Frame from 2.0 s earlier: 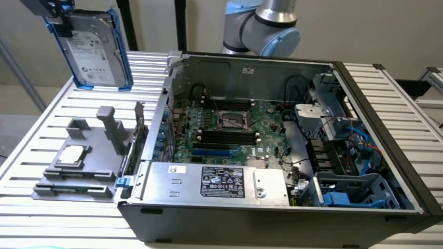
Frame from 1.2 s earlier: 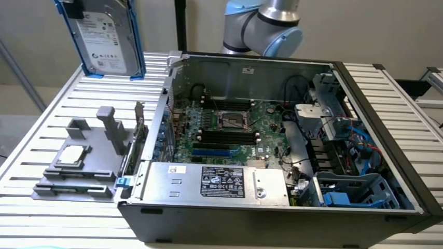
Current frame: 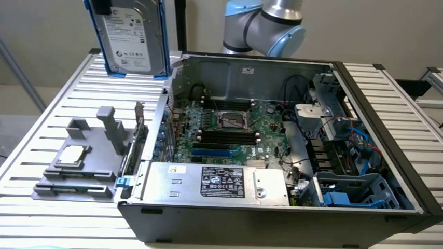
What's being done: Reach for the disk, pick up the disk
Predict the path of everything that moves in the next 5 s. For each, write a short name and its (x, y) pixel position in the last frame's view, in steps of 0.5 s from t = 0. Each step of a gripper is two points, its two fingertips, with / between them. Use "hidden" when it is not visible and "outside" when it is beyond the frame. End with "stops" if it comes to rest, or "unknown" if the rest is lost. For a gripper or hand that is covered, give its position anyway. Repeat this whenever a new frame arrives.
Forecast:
hard disk in blue caddy: (129, 33) (142, 36) (154, 40) (168, 42) (184, 44) (199, 47) (214, 49) (229, 51) (243, 54) (260, 55) (274, 55)
black robot gripper: (103, 12)/(105, 7) (117, 16)/(118, 11) (130, 20)/(132, 14) (145, 24)/(147, 18) (162, 27)/(162, 21) (178, 31)/(178, 25) (193, 33)/(194, 27) (209, 36)/(209, 29) (225, 38)/(225, 31) (240, 41)/(240, 34) (256, 41)/(256, 34)

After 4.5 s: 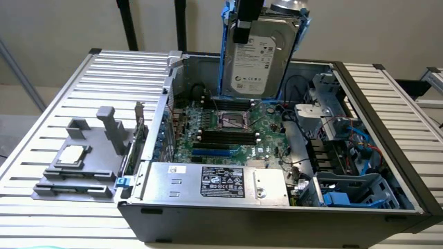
hard disk in blue caddy: (260, 55) (274, 55) (291, 54) (303, 54) (315, 55) (325, 60) (334, 65) (344, 69) (356, 74) (368, 79) (379, 84)
black robot gripper: (240, 41)/(240, 34) (256, 41)/(256, 34) (273, 39)/(273, 32) (286, 39)/(285, 32) (298, 39)/(296, 33) (308, 45)/(307, 38) (319, 50)/(317, 43) (330, 56)/(328, 48) (345, 60)/(343, 52) (360, 65)/(357, 57) (375, 69)/(372, 61)

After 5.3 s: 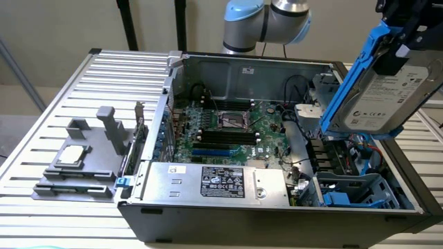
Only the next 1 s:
hard disk in blue caddy: (386, 86) (394, 93) (403, 100)
black robot gripper: (384, 72)/(381, 64) (396, 80)/(392, 72) (408, 89)/(404, 80)

